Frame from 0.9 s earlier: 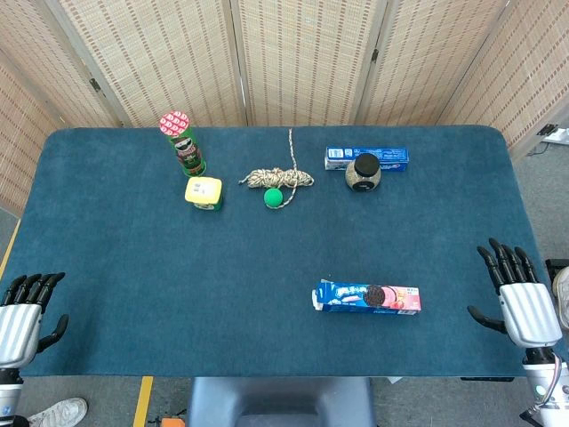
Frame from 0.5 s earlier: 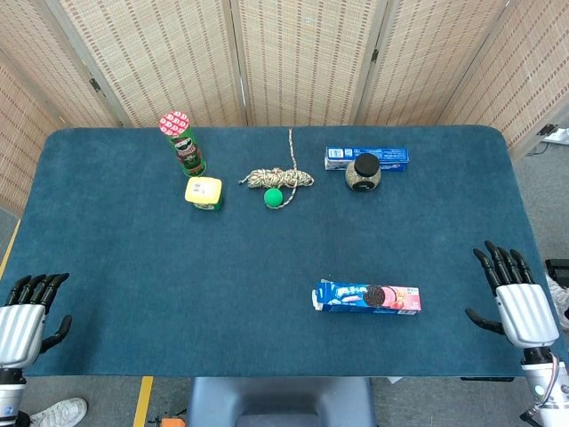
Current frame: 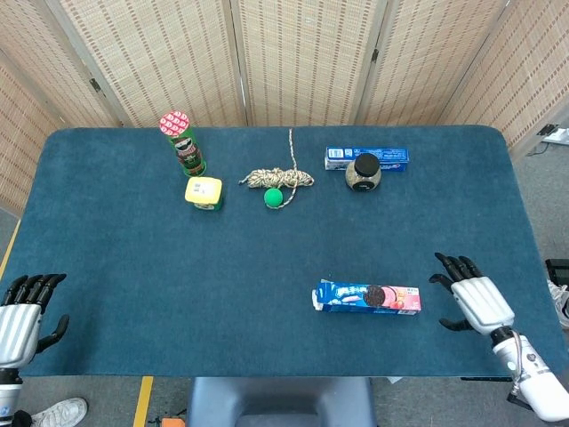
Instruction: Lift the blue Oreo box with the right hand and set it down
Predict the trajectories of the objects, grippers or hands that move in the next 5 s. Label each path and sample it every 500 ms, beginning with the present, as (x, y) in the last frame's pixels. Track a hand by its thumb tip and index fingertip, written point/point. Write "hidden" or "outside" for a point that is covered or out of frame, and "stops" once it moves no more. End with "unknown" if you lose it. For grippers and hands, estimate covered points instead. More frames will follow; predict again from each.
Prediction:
blue and pink Oreo box: (367, 298) (367, 297) (366, 293) (370, 288) (381, 269) (393, 247) (402, 241) (384, 256) (380, 264) (377, 267) (376, 268)
left robot hand: (67, 315)/(66, 275) (66, 316)/(66, 275) (67, 317)/(67, 277) (68, 315)/(69, 276) (76, 315)/(79, 276) (81, 313)/(85, 275) (84, 313)/(89, 275) (86, 315)/(91, 277) (86, 316)/(91, 277) (86, 317)/(92, 278) (80, 315)/(84, 276)
right robot hand: (439, 320)/(429, 280) (421, 315)/(411, 282) (412, 309)/(406, 279) (414, 297)/(405, 269) (425, 275)/(410, 246) (435, 256)/(418, 223) (447, 255)/(433, 218) (433, 274)/(425, 238) (423, 284)/(421, 255) (420, 286)/(418, 237) (443, 291)/(444, 233)

